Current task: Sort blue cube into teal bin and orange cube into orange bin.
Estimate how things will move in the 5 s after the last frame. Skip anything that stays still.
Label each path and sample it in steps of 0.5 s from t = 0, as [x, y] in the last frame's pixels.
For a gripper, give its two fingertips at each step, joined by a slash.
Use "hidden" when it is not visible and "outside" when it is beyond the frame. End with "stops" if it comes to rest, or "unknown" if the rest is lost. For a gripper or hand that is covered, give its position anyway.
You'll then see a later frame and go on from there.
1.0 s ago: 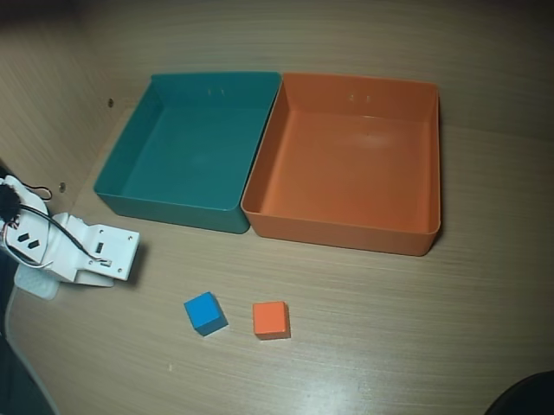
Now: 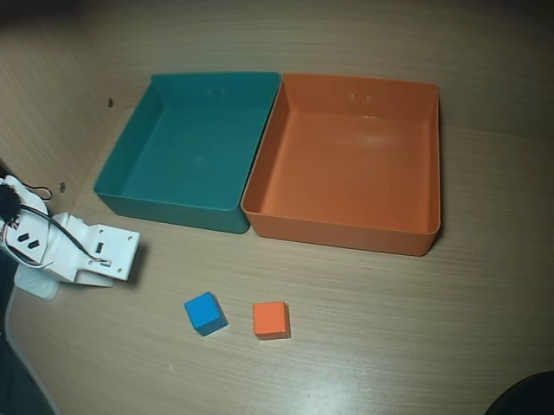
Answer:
gripper: [112, 286]/[112, 286] [112, 286]/[112, 286] [112, 286]/[112, 286] [112, 286]/[112, 286] [112, 286]/[112, 286] [111, 285]/[111, 284] [143, 268]/[153, 233] [191, 326]/[188, 287] [202, 337]/[195, 300] [206, 330]/[197, 294] [226, 342]/[217, 307]

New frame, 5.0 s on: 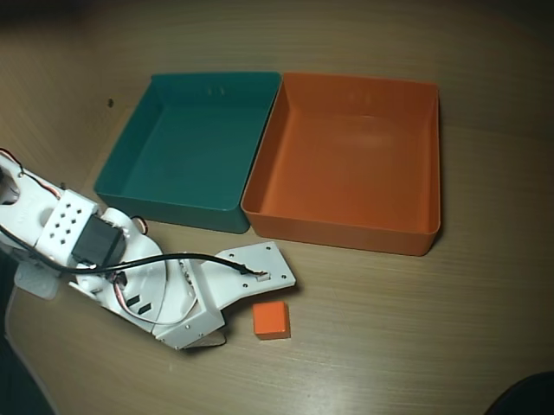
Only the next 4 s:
blue cube: hidden [213, 323] [208, 203] [201, 109] [200, 134] [205, 152] [214, 164] hidden [214, 164]
gripper: [226, 342]/[217, 307] [226, 342]/[222, 324] [216, 244]/[223, 219] [216, 116]/[212, 101] [217, 149]/[212, 135] [217, 151]/[209, 130] [225, 162]/[217, 133] [234, 193]/[234, 190] [236, 290]/[246, 242]

